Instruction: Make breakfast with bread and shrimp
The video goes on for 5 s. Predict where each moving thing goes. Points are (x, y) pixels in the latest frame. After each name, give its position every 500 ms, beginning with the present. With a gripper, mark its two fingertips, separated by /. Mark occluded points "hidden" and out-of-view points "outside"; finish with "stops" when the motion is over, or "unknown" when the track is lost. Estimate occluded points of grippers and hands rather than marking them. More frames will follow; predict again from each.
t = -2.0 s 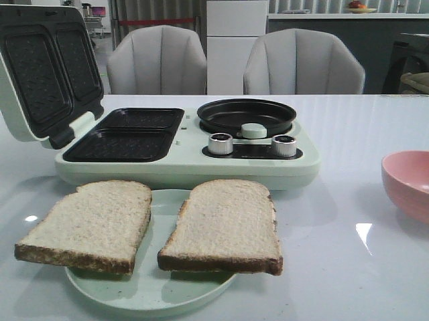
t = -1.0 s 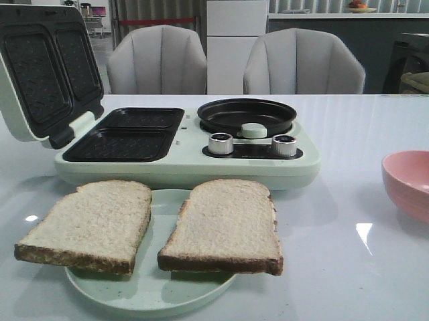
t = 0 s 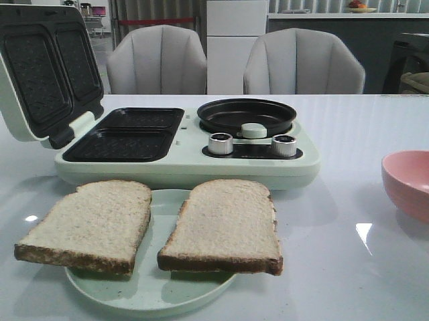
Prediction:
bread slice: (90, 226) (90, 226) (90, 226) (90, 226) (90, 226) (90, 226) (91, 225) (91, 221) (84, 158) (95, 61) (132, 61)
robot's left gripper: outside outside outside outside (22, 191)/(12, 266) (32, 180)/(26, 243) (45, 205)/(37, 256) (40, 218)/(37, 239) (4, 123)/(7, 140) outside/(4, 15) (104, 20)/(108, 31)

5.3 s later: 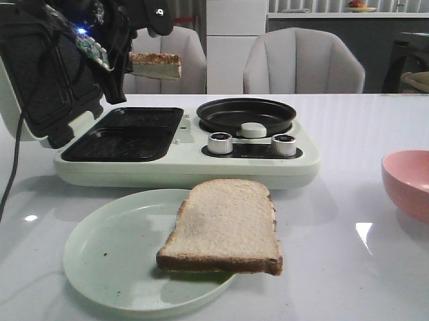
bread slice: (152, 66) (151, 87) (149, 98) (147, 104) (145, 109) stops
robot's left gripper: (114, 32)/(117, 42) (117, 66)/(119, 75) (120, 68)/(123, 76) (114, 74)/(116, 83) (113, 64)/(121, 89) (104, 53)/(114, 81) (54, 52)/(82, 84) outside outside stops
robot's right gripper: outside outside outside outside outside outside outside outside outside (274, 223)/(319, 248) (239, 222)/(272, 243)

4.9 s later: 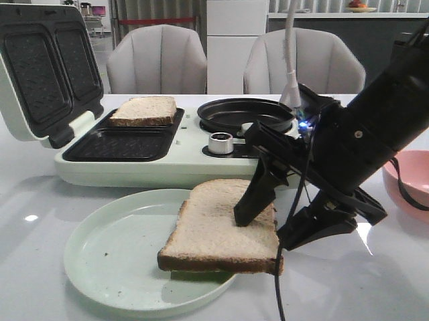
bread slice: (223, 227) (221, 202) (196, 117) (138, 104) (133, 113) (128, 123) (125, 131) (125, 134) stops
robot's right gripper: (240, 219)/(277, 241) (243, 194)/(261, 205) (217, 87)/(234, 101) (150, 92)/(164, 103) (135, 115)/(159, 133) (122, 112)/(149, 132) (147, 103)/(178, 113) (238, 39)/(276, 40) (412, 25)/outside outside outside

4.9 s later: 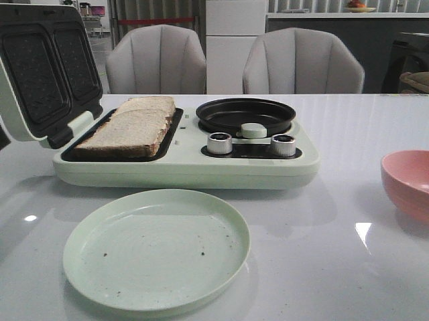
mint green sandwich maker lid: (47, 73) (47, 73) (47, 73) (62, 74) (96, 86) (119, 112) (125, 119) stops
robot's left gripper: outside outside outside outside (51, 0)/outside outside outside stops

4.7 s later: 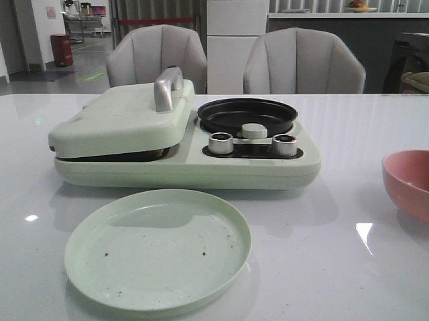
pink bowl: (426, 186) (426, 186) (417, 164) (331, 74) (282, 34) (256, 27) (264, 30) (334, 70) (409, 151) (425, 194) (424, 191)
shrimp: hidden hidden (421, 177) (330, 96) (280, 62) (256, 59) (233, 100) (223, 121) stops
robot's right gripper: outside outside outside (354, 12)/(368, 6) (305, 3)/outside outside outside (350, 4)/outside outside outside outside

